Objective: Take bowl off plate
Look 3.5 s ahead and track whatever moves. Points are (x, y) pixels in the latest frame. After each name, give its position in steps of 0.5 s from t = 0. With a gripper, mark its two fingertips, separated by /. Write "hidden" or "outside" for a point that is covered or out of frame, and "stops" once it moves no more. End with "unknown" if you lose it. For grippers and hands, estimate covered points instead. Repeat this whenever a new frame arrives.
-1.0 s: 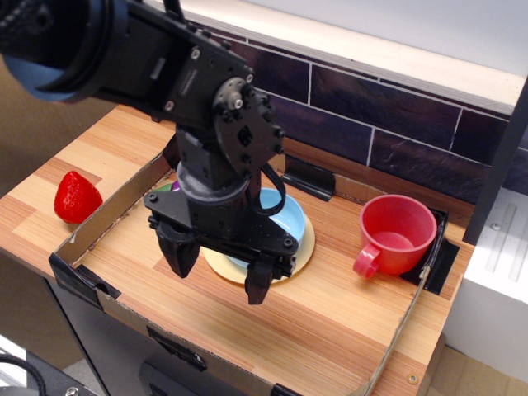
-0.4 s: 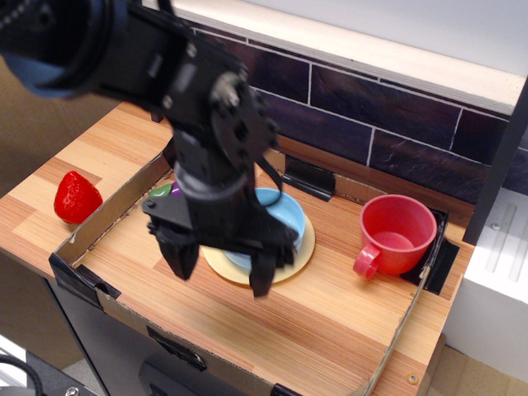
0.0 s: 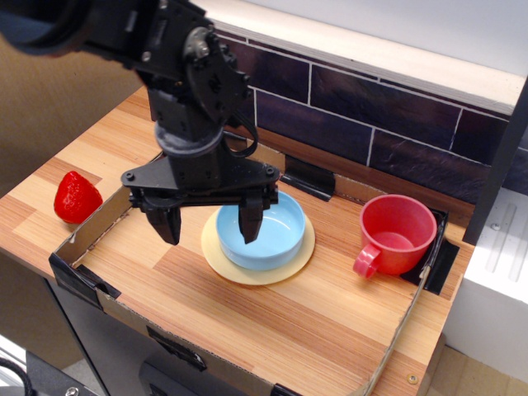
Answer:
light blue bowl: (261, 230) (261, 230) (261, 230) (239, 224) (203, 215) (157, 223) (146, 234) (143, 237)
black robot gripper: (173, 243)/(249, 243) (177, 243)/(249, 241) (201, 252)/(240, 251) (189, 243)/(209, 241) (152, 231)/(167, 229) (107, 239)/(122, 238) (95, 247)/(111, 246) (76, 249)/(120, 249)

